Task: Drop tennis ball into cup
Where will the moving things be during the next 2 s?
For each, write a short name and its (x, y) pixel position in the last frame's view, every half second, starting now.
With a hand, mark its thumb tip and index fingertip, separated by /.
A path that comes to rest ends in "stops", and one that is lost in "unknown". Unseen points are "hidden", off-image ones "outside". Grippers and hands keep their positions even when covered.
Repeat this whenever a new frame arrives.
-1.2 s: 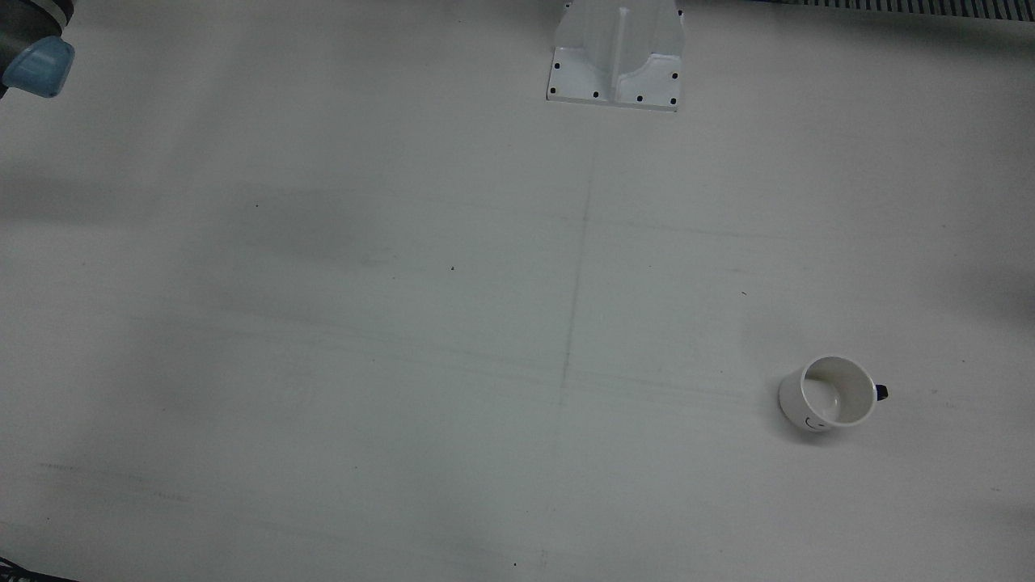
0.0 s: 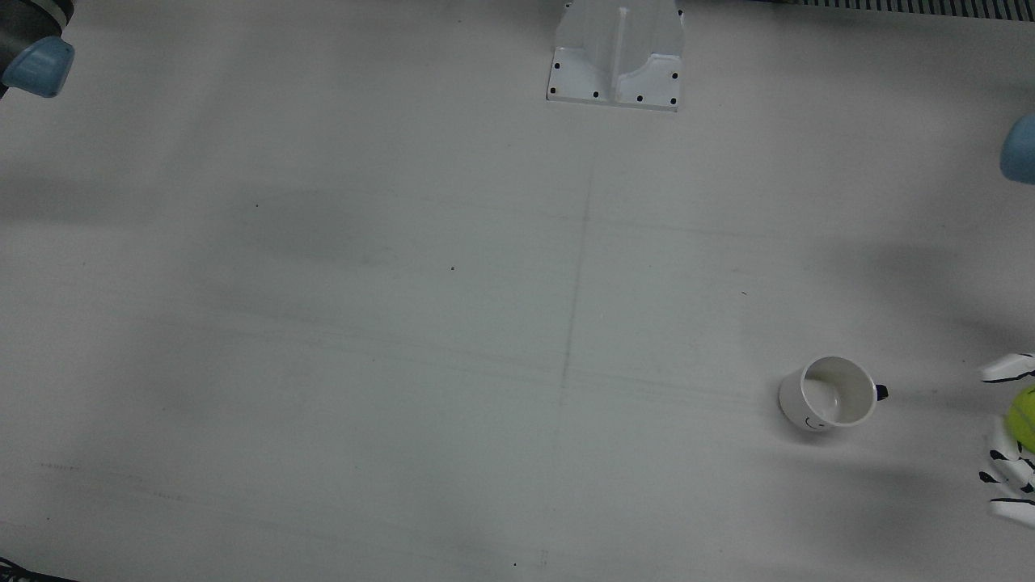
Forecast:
yellow-green tennis ball: (1033, 420) (950, 394) (868, 368) (866, 378) (839, 394)
white five-fingered robot hand: (983, 375)/(990, 506) (902, 349)/(892, 469) (820, 324)/(794, 432) (820, 340)/(796, 452) (837, 346)/(815, 466)

